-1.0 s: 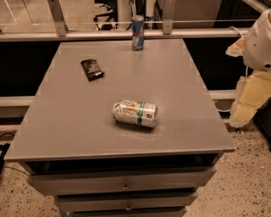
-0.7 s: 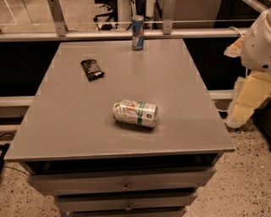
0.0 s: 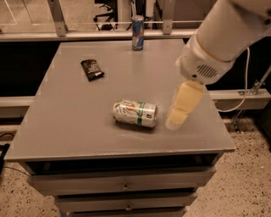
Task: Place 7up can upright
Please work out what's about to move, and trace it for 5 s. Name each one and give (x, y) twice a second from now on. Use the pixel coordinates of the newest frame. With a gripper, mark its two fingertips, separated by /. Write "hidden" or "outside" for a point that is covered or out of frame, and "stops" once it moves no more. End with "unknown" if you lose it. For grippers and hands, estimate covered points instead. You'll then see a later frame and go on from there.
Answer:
white and green 7up can: (135, 113) (135, 113) (135, 113) (135, 113) (135, 113) (133, 107) (126, 94) (119, 82) (113, 70) (115, 75) (119, 81)
robot gripper with yellow fingers: (171, 127)/(177, 63) (135, 129)/(147, 74) (115, 131)/(127, 82) (119, 132)/(130, 88) (123, 133)/(132, 93) (121, 122)/(128, 98) (113, 106)/(122, 84) (106, 93)/(115, 70) (99, 81)/(108, 55) (104, 87)/(109, 61) (110, 93)/(114, 67)

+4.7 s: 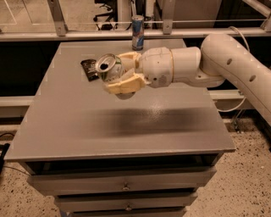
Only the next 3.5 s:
white and green 7up can: (116, 76) (121, 83) (125, 89) (129, 92) (132, 94) (135, 94) stops
robot gripper with yellow fingers: (105, 88)/(110, 62) (112, 95)/(116, 69) (116, 99)/(120, 74) (119, 102)/(124, 78) (122, 103)/(127, 81) (133, 118)/(137, 77) (148, 118)/(151, 66) (157, 111)/(160, 59)

